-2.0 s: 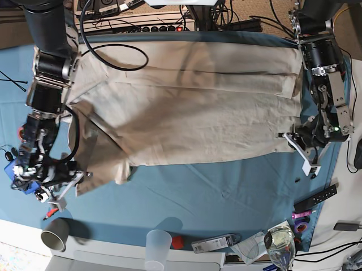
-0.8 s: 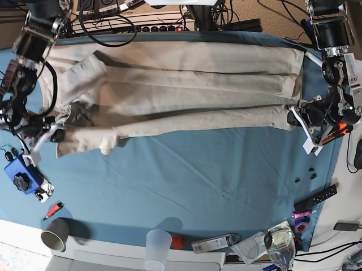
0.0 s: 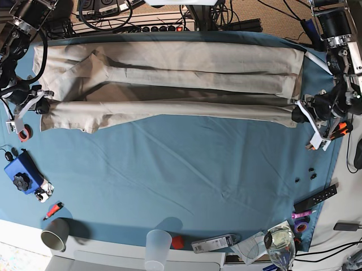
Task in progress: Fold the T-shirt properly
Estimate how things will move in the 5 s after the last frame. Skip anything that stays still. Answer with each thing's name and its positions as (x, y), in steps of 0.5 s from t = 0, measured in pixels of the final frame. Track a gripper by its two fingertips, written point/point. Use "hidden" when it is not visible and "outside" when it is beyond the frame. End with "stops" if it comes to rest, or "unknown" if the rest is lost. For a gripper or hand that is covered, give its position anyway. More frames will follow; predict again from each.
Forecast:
beige T-shirt: (166, 82) (166, 80) (166, 78) (166, 77) (165, 76) stops
robot's left gripper: (293, 121)/(293, 121) (293, 108)/(293, 108) (297, 97)/(296, 97) (294, 90)/(293, 90) (293, 85)/(293, 85) (294, 73)/(293, 73) (294, 67)/(293, 66) (299, 66)/(289, 62) (315, 83)/(298, 77) (300, 81)/(284, 80) (278, 77)/(264, 77)
robot's right gripper: (48, 104)/(47, 104) (48, 105)/(48, 105) (48, 96)/(47, 96) (44, 75)/(44, 75) (46, 68)/(45, 68) (51, 65)/(51, 65) (51, 65)/(51, 65) (54, 64)/(48, 65) (54, 68)/(47, 70) stops

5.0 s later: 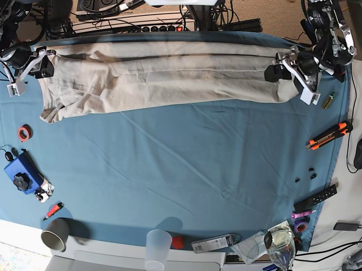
beige T-shirt: (163, 75) (157, 75) (152, 75) (122, 77) stops
robot's left gripper: (278, 77)/(264, 77) (277, 75)/(274, 74) (250, 73)/(247, 72) (173, 71)/(171, 69) (147, 73)/(145, 70) (143, 76)/(141, 74) (146, 87)/(132, 73) (161, 88)/(161, 88) (150, 68)/(149, 68) (135, 63)/(135, 62) (176, 86)/(175, 86)

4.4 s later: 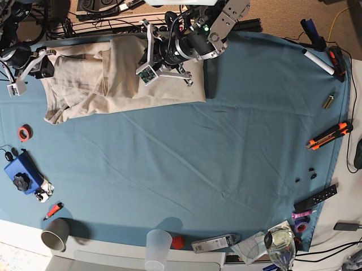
beige T-shirt: (120, 76) (120, 76) (120, 76) (120, 76) (120, 76) (120, 76) (120, 76) (121, 76) (85, 99) (84, 111) (100, 105)
robot's left gripper: (136, 62)/(136, 62) (164, 79)/(164, 79) (199, 87)/(198, 87) (201, 85)/(201, 85) (199, 80)/(199, 79) (198, 81)/(198, 81) (198, 81)/(198, 81) (198, 82)/(198, 82) (198, 82)/(198, 82) (221, 91)/(221, 91) (238, 92)/(238, 92)
robot's right gripper: (53, 68)/(46, 70) (53, 68)/(46, 70) (48, 82)/(41, 83) (41, 85)/(26, 87) (35, 93)/(21, 93) (50, 76)/(41, 73) (66, 81)/(58, 79) (73, 79)/(72, 78) (33, 117)/(31, 117) (36, 131)/(35, 131) (59, 118)/(57, 119)

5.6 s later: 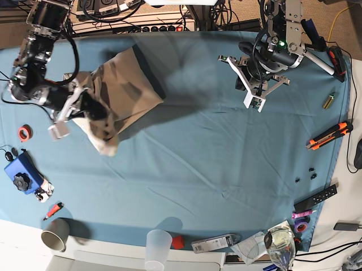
robot's left gripper: (237, 90)/(236, 89) (237, 90)/(237, 90) (239, 89)/(239, 89) (240, 89)/(240, 89) (240, 93)/(240, 93) (240, 93)/(240, 93) (239, 93)/(239, 93) (263, 100)/(263, 100) (295, 75)/(295, 75) (292, 37)/(292, 37) (291, 4)/(291, 4)
robot's right gripper: (104, 110)/(103, 111) (121, 99)/(117, 102) (111, 111)/(107, 117) (88, 106)/(83, 109) (128, 65)/(124, 70) (116, 90)/(112, 95) (95, 78)/(90, 81) (70, 121)/(65, 125) (58, 91)/(57, 91) (77, 33)/(77, 33) outside

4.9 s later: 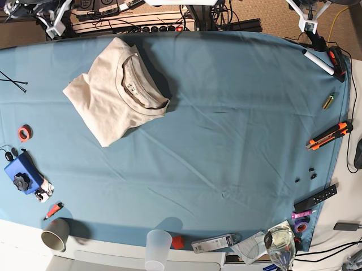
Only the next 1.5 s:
robot's left gripper: (291, 9)/(291, 9) outside outside outside

